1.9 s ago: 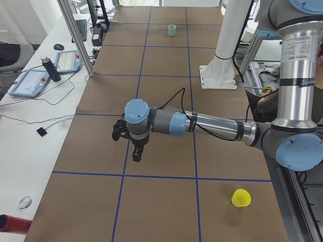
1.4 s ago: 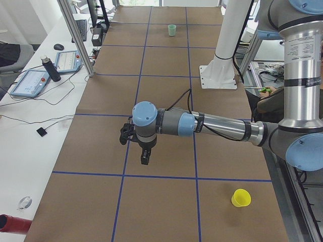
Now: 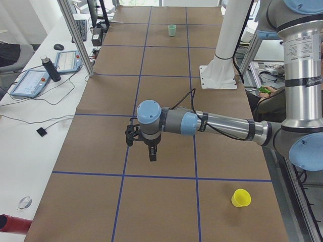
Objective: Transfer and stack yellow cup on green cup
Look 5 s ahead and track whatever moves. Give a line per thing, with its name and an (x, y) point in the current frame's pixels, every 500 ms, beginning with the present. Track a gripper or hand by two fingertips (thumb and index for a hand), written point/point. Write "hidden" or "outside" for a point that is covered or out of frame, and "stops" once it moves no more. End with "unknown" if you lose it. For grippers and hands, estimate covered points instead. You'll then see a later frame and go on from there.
person's hand: (263, 92)/(263, 87) outside outside outside outside outside outside (270, 91)/(268, 87) stops
robot's left gripper: (154, 158)/(154, 141) (158, 150)/(151, 136) (160, 150)/(149, 141) (174, 157)/(159, 153) (192, 159)/(175, 160) (203, 168)/(187, 172) (220, 171)/(205, 177) (233, 181)/(218, 188) (238, 188)/(224, 196) (240, 190)/(227, 198) (241, 194)/(228, 201)
robot's right gripper: (158, 2)/outside (160, 3)/outside (160, 4)/(161, 1) (160, 6)/(160, 4) (160, 8)/(160, 5) (160, 8)/(160, 5) (160, 8)/(160, 4) (160, 7)/(159, 3) (160, 6)/(160, 2) stops

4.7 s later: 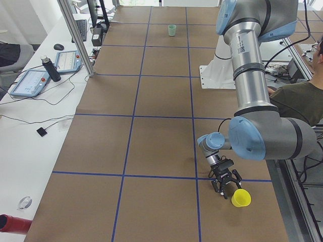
yellow cup: (241, 198) (241, 198) (241, 198) (243, 202) (247, 209) (230, 208) (184, 194) (151, 160) (130, 106) (133, 74) (143, 64)
robot's left gripper: (241, 191)/(227, 199) (242, 195)/(228, 202) (244, 196)/(230, 204) (247, 200)/(237, 206) (255, 213)/(243, 219) (244, 216)/(230, 219) (192, 204)/(179, 201) (145, 168)/(138, 162) (123, 111)/(120, 104) (136, 77)/(138, 72) (145, 71)/(150, 67)
robot's right gripper: (160, 5)/(159, 0) (160, 5)/(159, 0) (161, 4)/outside (161, 4)/outside (160, 4)/outside (160, 5)/outside (158, 5)/(157, 0) (155, 7)/(153, 3) (150, 16)/(147, 11) (148, 24)/(146, 20) (148, 31)/(147, 28)

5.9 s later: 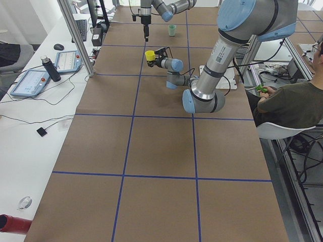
yellow cup: (150, 55) (151, 55) (153, 55) (153, 54) (153, 54) (153, 54) (153, 54) (153, 54) (150, 45) (155, 30) (164, 20)
robot's left gripper: (148, 62)/(154, 59) (150, 62)/(156, 59) (151, 61)/(157, 58) (151, 61)/(157, 58) (151, 61)/(157, 58) (151, 61)/(157, 58) (151, 60)/(157, 57) (151, 60)/(158, 56) (151, 59)/(159, 55) (147, 61)/(155, 56) (142, 68)/(149, 62)
robot's right gripper: (147, 43)/(146, 41) (145, 48)/(145, 45) (149, 53)/(148, 50) (150, 53)/(149, 51) (152, 54)/(151, 52) (152, 54)/(152, 53) (152, 54)/(152, 53) (152, 54)/(151, 53) (149, 46)/(149, 46) (153, 28)/(153, 27) (166, 17)/(166, 17)

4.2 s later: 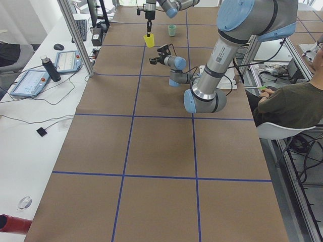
yellow cup: (149, 40) (158, 24) (167, 19) (171, 18) (172, 20) (172, 21) (172, 22) (172, 26) stops
robot's left gripper: (150, 59)/(158, 55) (145, 64)/(152, 58) (142, 68)/(149, 62) (142, 68)/(149, 62) (142, 68)/(149, 62) (142, 68)/(149, 62) (142, 68)/(149, 62) (141, 68)/(148, 62) (141, 68)/(148, 62) (133, 73)/(138, 64) (114, 89)/(118, 79)
robot's right gripper: (149, 39)/(149, 39) (158, 22)/(158, 22) (169, 16)/(169, 16) (171, 17)/(171, 17) (172, 19)/(172, 18) (172, 20)/(172, 20) (172, 21)/(172, 20) (172, 21)/(172, 21) (171, 22)/(172, 20) (164, 22)/(165, 18) (151, 20)/(153, 17)

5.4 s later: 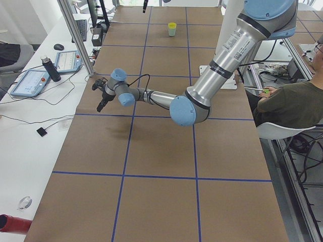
robot's left gripper: (100, 111)/(106, 103) (99, 131)/(104, 118) (94, 153)/(102, 137) (105, 172)/(114, 156) (133, 171)/(140, 154) (139, 172)/(145, 155) (144, 171)/(150, 154) (149, 177)/(154, 159) (154, 180)/(158, 162) stops
robot's right gripper: (144, 15)/(146, 11) (142, 9)/(143, 5) (143, 5)/(145, 1) (146, 5)/(147, 2) (150, 6)/(151, 2) (156, 6)/(156, 2) (157, 7)/(157, 3) (160, 8)/(160, 4) stops

